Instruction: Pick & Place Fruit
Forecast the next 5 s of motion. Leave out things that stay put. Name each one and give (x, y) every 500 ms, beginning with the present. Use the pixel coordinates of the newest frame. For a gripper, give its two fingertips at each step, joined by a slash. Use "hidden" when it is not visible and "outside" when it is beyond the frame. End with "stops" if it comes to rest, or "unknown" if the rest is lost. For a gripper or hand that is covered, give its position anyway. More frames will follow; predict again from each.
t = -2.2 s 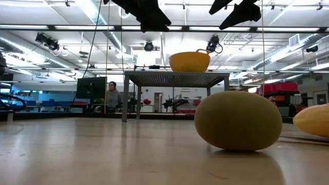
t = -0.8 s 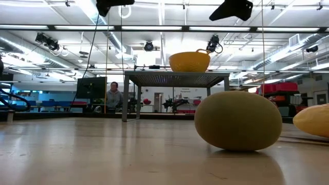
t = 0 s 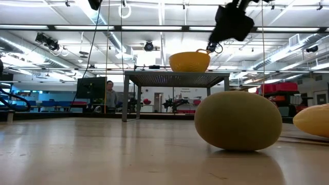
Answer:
brown kiwi: (238, 121) (238, 121) (238, 121) (238, 121) (239, 121) (241, 121) (244, 122) (246, 122) (245, 122) (237, 115) (199, 79)
robot's left gripper: outside outside (95, 0)/outside outside outside outside outside stops
robot's right gripper: outside/(210, 41) (244, 47)/(217, 77) (248, 63)/(217, 88) (250, 64)/(219, 89) (254, 87)/(220, 103) (270, 133)/(224, 134) (270, 144)/(219, 137) (283, 150)/(224, 143) (272, 149)/(228, 143) (267, 146)/(227, 142) (197, 98)/(189, 107)

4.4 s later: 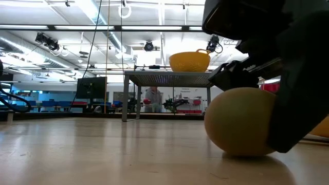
brown kiwi: (244, 122) (207, 86) (169, 50) (174, 41) (178, 32) (186, 31) (194, 39) (197, 44) (196, 49) (196, 50) hidden
robot's right gripper: (268, 146)/(227, 142) (213, 114)/(199, 120) (163, 56)/(168, 69) (166, 36)/(174, 47) (170, 34)/(177, 43) (178, 31)/(185, 38) (186, 42)/(194, 47) (189, 46)/(197, 50) (190, 54)/(198, 58) stops

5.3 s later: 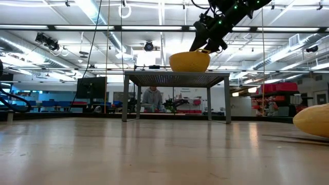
robot's right gripper: (190, 52)/(199, 57) (194, 40)/(203, 46) (194, 30)/(202, 37) (194, 9)/(198, 23) outside/(213, 11) outside/(234, 7) outside/(251, 3) outside/(276, 33) outside outside outside

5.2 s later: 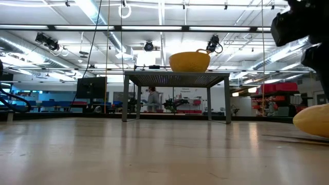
oblong yellow-orange fruit: (326, 121) (327, 121) (327, 121) (327, 121) (327, 118) (326, 110) (311, 92) (291, 81) (254, 68) (218, 50) (203, 40)
robot's right gripper: outside outside outside outside outside outside (310, 97)/(304, 104) (280, 93)/(280, 100) (242, 72)/(245, 81) (207, 51)/(214, 61) (189, 36)/(198, 44)

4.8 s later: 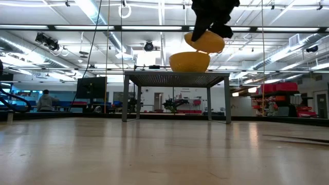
oblong yellow-orange fruit: (205, 42) (199, 38) (194, 33) (190, 38) (188, 45) (190, 48) (191, 50) (192, 52) stops
robot's right gripper: (194, 42)/(202, 51) (187, 33)/(196, 40) (184, 32)/(193, 39) (181, 31)/(190, 37) (176, 45)/(186, 50) (179, 48)/(190, 54) (179, 48)/(190, 54) (180, 49)/(192, 56) (179, 46)/(190, 53) (179, 26)/(189, 35) (173, 6)/(180, 21)

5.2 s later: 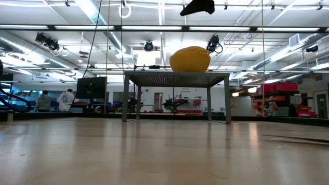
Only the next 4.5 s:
robot's right gripper: outside/(181, 16) outside/(193, 8) outside/(221, 6) outside outside outside outside outside outside outside

